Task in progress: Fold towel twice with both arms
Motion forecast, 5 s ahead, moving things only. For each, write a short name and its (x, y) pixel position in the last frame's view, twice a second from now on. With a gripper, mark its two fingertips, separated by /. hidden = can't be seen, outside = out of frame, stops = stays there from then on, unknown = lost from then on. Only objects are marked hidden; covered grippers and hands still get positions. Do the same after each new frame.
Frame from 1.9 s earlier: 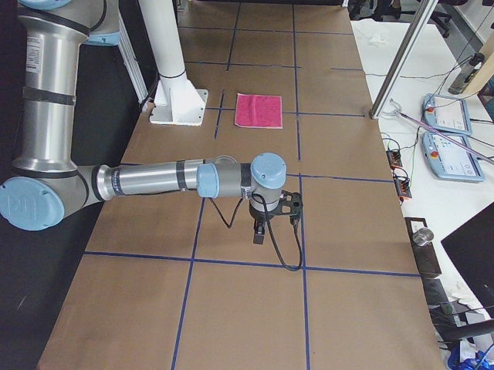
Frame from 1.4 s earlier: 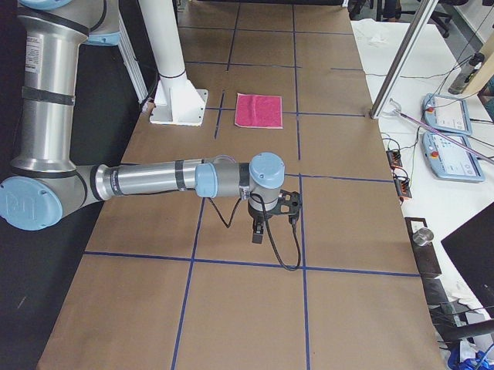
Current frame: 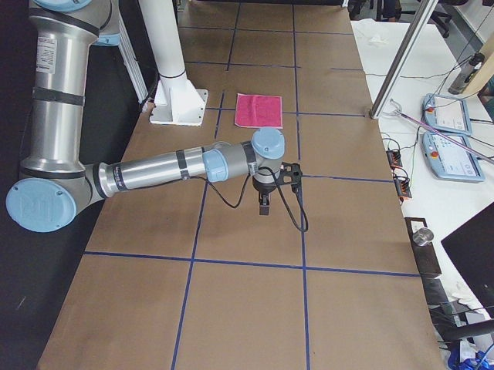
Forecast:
robot's left gripper: outside outside/(266, 4) (268, 18)/(267, 23) (260, 40)/(262, 45) (247, 62)/(250, 69) (244, 68)/(247, 76) (244, 69)/(247, 76) (244, 69)/(247, 76) (244, 69)/(247, 77) (243, 71)/(247, 79) (240, 81)/(244, 90)
robot's right gripper: (263, 187)/(263, 210) (260, 157)/(257, 177) (253, 133)/(249, 150) (245, 114)/(238, 128) (242, 111)/(235, 123) (242, 116)/(235, 125) (240, 120)/(235, 128) (239, 121)/(234, 128) (238, 122)/(235, 127) (237, 123)/(236, 124) (237, 120)/(237, 120)

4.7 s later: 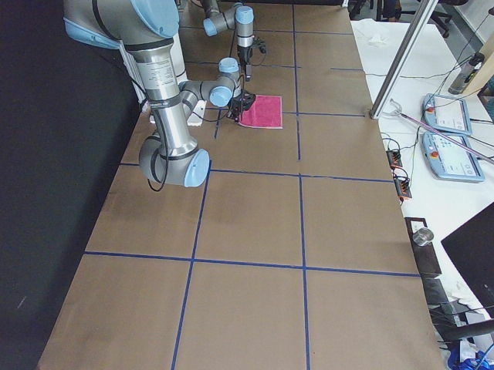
robot's left gripper: (243, 74)/(247, 82) (238, 86)/(243, 95) (238, 91)/(243, 98) (239, 93)/(241, 97) (238, 93)/(241, 97) (237, 94)/(239, 98) (237, 95)/(238, 97) (237, 94)/(237, 94) (236, 90)/(236, 90) (247, 87)/(247, 87) (258, 87)/(258, 87)
robot's right gripper: (237, 122)/(237, 122) (237, 120)/(237, 120) (237, 120)/(237, 120) (237, 120)/(237, 120) (237, 120)/(237, 120) (237, 120)/(237, 120) (237, 120)/(237, 120) (236, 121)/(236, 121) (229, 117)/(229, 117) (244, 117)/(244, 117) (261, 118)/(261, 118)

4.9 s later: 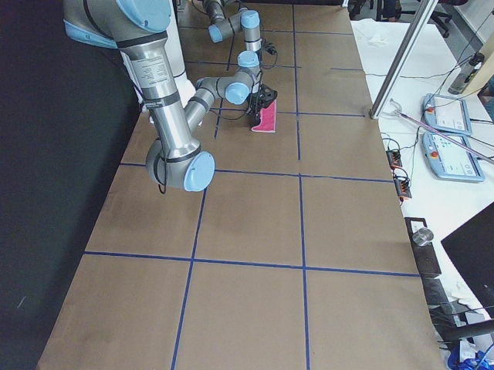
robot's left gripper: (256, 86)/(256, 86) (262, 92)/(263, 92) (266, 95)/(266, 95) (271, 93)/(274, 95) (268, 90)/(274, 94) (257, 94)/(265, 98) (253, 97)/(261, 100) (256, 99)/(257, 99) (258, 95)/(259, 95) (264, 105)/(264, 105) (263, 117)/(264, 117)
robot's right gripper: (258, 118)/(257, 118) (267, 121)/(267, 121) (269, 126)/(269, 126) (275, 118)/(268, 125) (276, 112)/(266, 122) (279, 114)/(267, 126) (279, 115)/(267, 127) (279, 114)/(267, 126) (280, 112)/(268, 125) (285, 120)/(272, 134) (286, 128)/(273, 141)

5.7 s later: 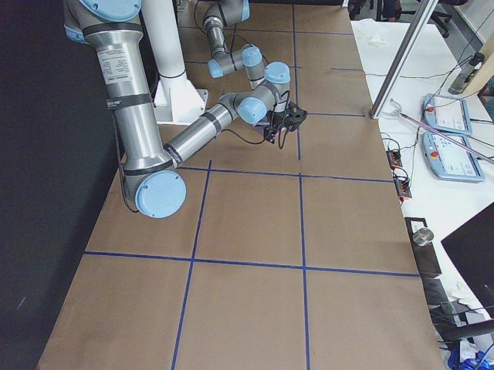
robot's left gripper: (271, 123)/(271, 123) (275, 126)/(279, 128) (270, 113)/(278, 117) (271, 80)/(275, 86) (281, 46)/(279, 52) (283, 7)/(277, 13) outside outside outside stops
robot's right gripper: (285, 128)/(272, 142) (283, 131)/(269, 145) (280, 134)/(267, 148) (277, 138)/(269, 155) (276, 156)/(272, 175) (265, 187)/(263, 210) (251, 208)/(250, 233) (247, 217)/(247, 243) (248, 219)/(247, 244) (251, 218)/(251, 244) (254, 217)/(254, 243)

